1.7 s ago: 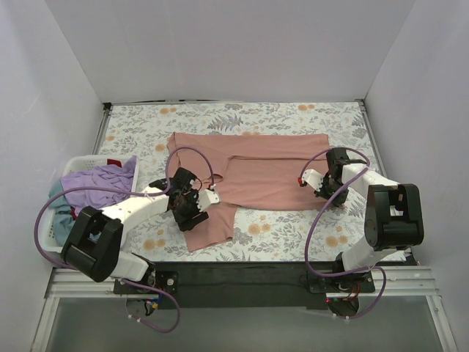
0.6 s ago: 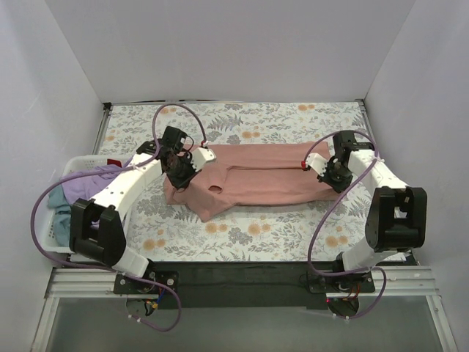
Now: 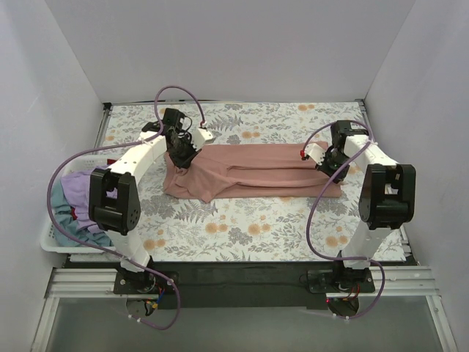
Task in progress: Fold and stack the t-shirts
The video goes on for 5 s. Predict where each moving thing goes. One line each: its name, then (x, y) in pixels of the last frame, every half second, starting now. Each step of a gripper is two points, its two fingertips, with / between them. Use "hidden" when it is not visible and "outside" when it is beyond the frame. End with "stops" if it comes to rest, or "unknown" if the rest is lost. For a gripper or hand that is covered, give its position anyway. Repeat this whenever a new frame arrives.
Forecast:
pink t-shirt: (251, 172) (251, 170) (251, 170) (251, 170) (251, 170) (251, 172) (255, 181) stops
robot's left gripper: (188, 166)/(189, 167) (186, 164)/(186, 165) (185, 164)/(186, 165) (180, 160)/(186, 166) (169, 173)/(181, 178) (173, 193)/(177, 194) (171, 206)/(173, 207) (174, 189)/(183, 192) (183, 196)/(191, 195) (179, 201)/(189, 199) (179, 201)/(191, 198)
robot's right gripper: (336, 182)/(336, 182) (335, 180)/(335, 180) (334, 177)/(334, 177) (333, 177)/(336, 173) (335, 180)/(339, 176) (331, 190)/(335, 187) (341, 199)/(344, 197) (322, 184)/(326, 181) (242, 187)/(244, 179) (213, 220)/(212, 209) (210, 217)/(209, 206)

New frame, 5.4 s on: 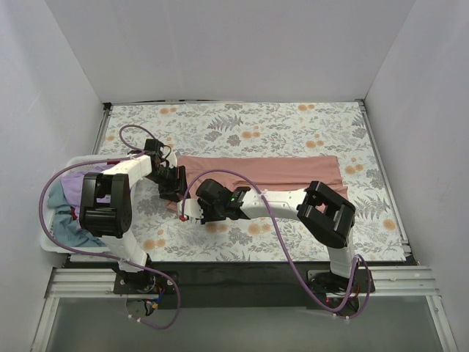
robot's left gripper: (179, 200)/(190, 198) (177, 200)/(187, 197) (180, 199)/(184, 198) (184, 182)/(186, 182) (191, 169)/(192, 169) (189, 180)/(191, 180) (185, 183)/(189, 182) (188, 167)/(190, 167) (193, 175)/(195, 174) (189, 138)/(193, 137) (203, 173)/(207, 173)
robot's right gripper: (210, 212)/(210, 212) (210, 208)/(210, 208) (211, 204)/(211, 204) (216, 194)/(216, 194) (225, 169)/(225, 169) (226, 179)/(226, 179) (226, 192)/(226, 188) (218, 175)/(219, 174) (229, 185)/(230, 184) (254, 166)/(257, 160) (304, 191)/(306, 187)

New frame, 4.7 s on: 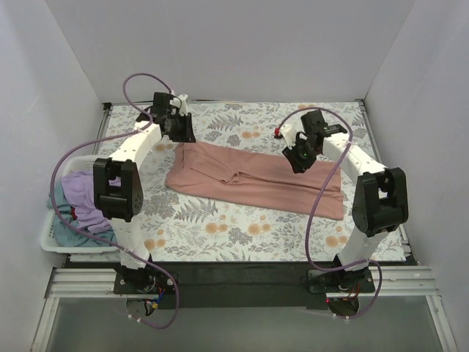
pink t-shirt: (254, 180) (254, 180) (254, 185) (250, 187) (247, 191) (245, 190) (244, 190) (243, 189) (242, 189) (241, 189) (240, 181)
robot's left gripper: (193, 141)/(196, 141) (197, 181)/(200, 182) (210, 134)/(213, 135) (211, 132)/(215, 133) (218, 161)/(221, 161) (225, 153)/(231, 154) (221, 144)/(227, 145) (210, 152)/(215, 153) (212, 139)/(217, 140) (212, 144)/(214, 144) (217, 134)/(219, 135)
robot's right gripper: (294, 172)/(297, 168) (306, 198)/(308, 195) (262, 225)/(263, 222) (274, 221)/(275, 218) (270, 236)/(271, 233) (252, 209)/(254, 204) (259, 157)/(261, 156) (261, 159)/(262, 158) (256, 147)/(257, 146) (255, 146)/(255, 146) (262, 138)/(262, 138)

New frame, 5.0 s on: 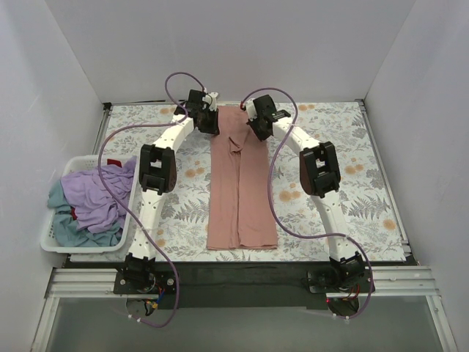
pink t-shirt: (240, 180) (240, 172) (240, 171) (240, 170) (240, 170) (240, 170) (240, 176) (240, 165) (241, 157) (241, 152) (240, 149)
robot's left gripper: (217, 133)/(219, 133) (218, 126)/(224, 127) (200, 100)/(219, 107) (204, 196)/(209, 214) (212, 229)/(211, 242) (214, 230)/(213, 240) (217, 239)/(217, 242) (220, 212)/(220, 215) (220, 172)/(220, 174) (219, 153)/(219, 155) (218, 148)/(218, 150)
robot's right gripper: (263, 137)/(263, 137) (270, 128)/(270, 128) (261, 99)/(279, 78) (268, 215)/(267, 194) (270, 239)/(266, 227) (267, 242)/(264, 234) (265, 244)/(265, 244) (263, 222)/(263, 222) (262, 175)/(262, 175) (258, 154)/(258, 154) (259, 149)/(259, 149)

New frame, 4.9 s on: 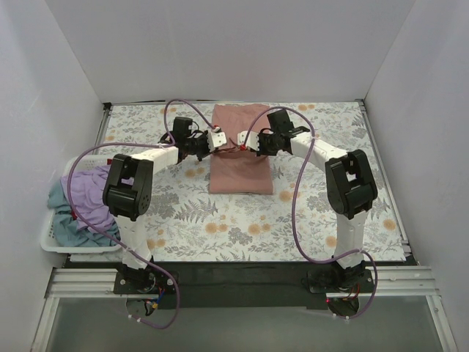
pink t-shirt: (240, 150) (240, 148) (240, 148) (240, 148) (240, 151) (240, 151) (240, 151) (240, 151) (241, 141) (240, 181) (238, 195)
robot's left gripper: (218, 149)/(218, 151) (218, 148)/(218, 150) (204, 127)/(214, 136) (226, 175)/(235, 171) (217, 193)/(223, 187) (209, 173)/(214, 183) (216, 187)/(217, 200) (216, 189)/(217, 191) (217, 166)/(217, 168) (211, 189)/(211, 192) (211, 179)/(211, 181)
robot's right gripper: (259, 150)/(259, 150) (259, 150)/(259, 150) (268, 138)/(273, 120) (249, 171)/(254, 167) (261, 190)/(265, 190) (273, 182)/(277, 171) (267, 195)/(268, 182) (268, 190)/(268, 190) (270, 168)/(270, 168) (273, 200)/(273, 200) (269, 185)/(269, 185)

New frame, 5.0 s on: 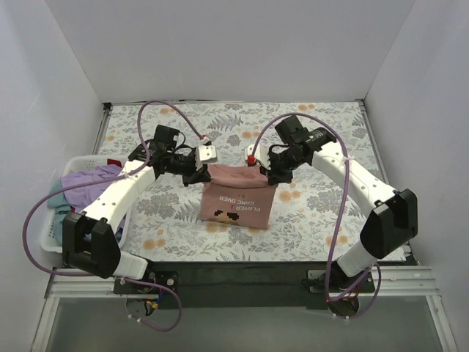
pink t-shirt: (238, 196) (238, 192) (238, 195) (236, 205) (234, 207) (236, 206) (236, 206) (237, 203) (237, 201) (237, 201) (237, 187)
robot's left gripper: (211, 178)/(211, 180) (213, 163)/(213, 165) (215, 168)/(216, 170) (211, 178)/(212, 180) (209, 183)/(210, 185) (213, 165)/(216, 177) (235, 180)/(235, 189) (240, 178)/(240, 179) (226, 157)/(231, 166) (223, 172)/(228, 173) (218, 165)/(224, 162)
robot's right gripper: (269, 183)/(269, 183) (267, 168)/(267, 168) (266, 170)/(266, 170) (263, 187)/(263, 187) (262, 191)/(262, 191) (259, 174)/(260, 168) (247, 170)/(248, 170) (250, 176)/(251, 175) (257, 165)/(260, 163) (255, 188)/(258, 187) (260, 169)/(264, 169)

